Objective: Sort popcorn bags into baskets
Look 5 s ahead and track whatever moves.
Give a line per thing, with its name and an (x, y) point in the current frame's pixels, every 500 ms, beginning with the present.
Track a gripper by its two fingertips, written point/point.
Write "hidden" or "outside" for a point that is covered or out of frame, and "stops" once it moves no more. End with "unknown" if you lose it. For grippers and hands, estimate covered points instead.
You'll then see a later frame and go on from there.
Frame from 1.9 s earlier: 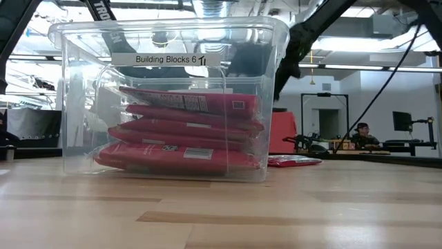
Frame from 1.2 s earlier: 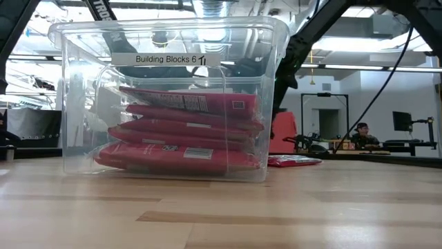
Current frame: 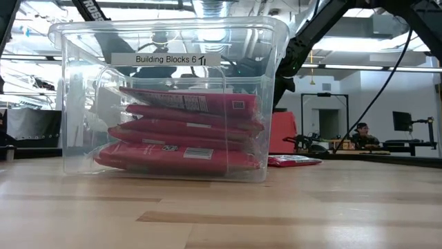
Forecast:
red popcorn bag: (287, 161) (287, 161) (287, 161) (289, 161) (294, 161) (298, 160) (298, 160) (298, 160) (298, 160) (302, 160) (305, 160)
robot's left gripper: (200, 131)/(207, 119) (189, 141)/(196, 134) (189, 155)/(199, 142) (197, 160)/(207, 145) (198, 160)/(208, 146) (208, 144)/(217, 120) (180, 138)/(195, 126) (192, 161)/(208, 147) (203, 158)/(217, 145) (210, 152)/(210, 151) (216, 102)/(216, 102)
robot's right gripper: (233, 154)/(233, 154) (235, 155)/(235, 156) (242, 147)/(242, 147) (241, 162)/(241, 162) (236, 155)/(236, 156) (233, 136)/(233, 136) (236, 138)/(237, 138) (238, 149)/(239, 149) (230, 159)/(231, 159) (234, 151)/(235, 151) (257, 92)/(257, 92)

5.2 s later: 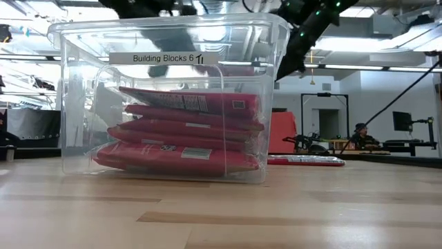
red popcorn bag: (222, 71) (200, 62) (182, 58) (184, 73) (186, 87) (186, 93) stops
red popcorn bag: (305, 160) (305, 160) (305, 160) (305, 160) (305, 160) (305, 160) (277, 160) (271, 160) hidden hidden hidden
robot's left gripper: (203, 64)/(203, 64) (162, 9)/(162, 9) (166, 46)/(166, 46) (163, 60)/(177, 42) (166, 56)/(182, 36) (168, 104)/(182, 88) (192, 145)/(205, 128) (194, 150)/(207, 134) (196, 158)/(210, 141) (201, 166)/(214, 152) (215, 142)/(215, 141)
robot's right gripper: (269, 81)/(269, 81) (275, 80)/(275, 80) (276, 80)/(276, 81) (279, 82)/(281, 83) (298, 125)/(301, 125) (327, 155)/(330, 155) (283, 153)/(286, 155) (295, 144)/(298, 145) (258, 162)/(261, 162) (245, 155)/(248, 156) (255, 105)/(257, 107)

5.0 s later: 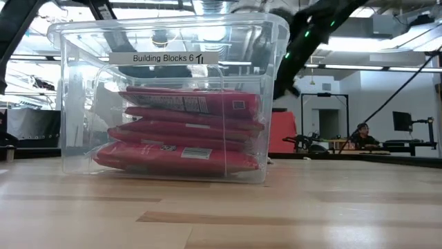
red popcorn bag: hidden (222, 59) (190, 17) (190, 44) (190, 67) (192, 79) stops
robot's left gripper: (215, 142)/(215, 141) (216, 48)/(216, 48) outside (172, 36)/(172, 36) (173, 62)/(182, 45) (183, 28)/outside outside outside (127, 28)/outside (128, 40)/(115, 10) (120, 54)/(106, 27)
robot's right gripper: (255, 105)/(257, 107) (290, 79)/(292, 80) (295, 87)/(297, 87) (296, 88)/(298, 88) (300, 90)/(302, 90) (288, 49)/(289, 51) outside outside outside (357, 1)/(353, 7) (349, 40)/(345, 45)

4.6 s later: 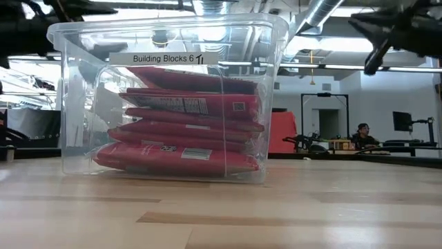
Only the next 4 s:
robot's left gripper: (128, 44)/(117, 14) (118, 61)/(103, 34) (112, 72)/(91, 44) stops
robot's right gripper: (352, 15)/(348, 21) (349, 47)/(345, 51) (344, 65)/(342, 69) stops

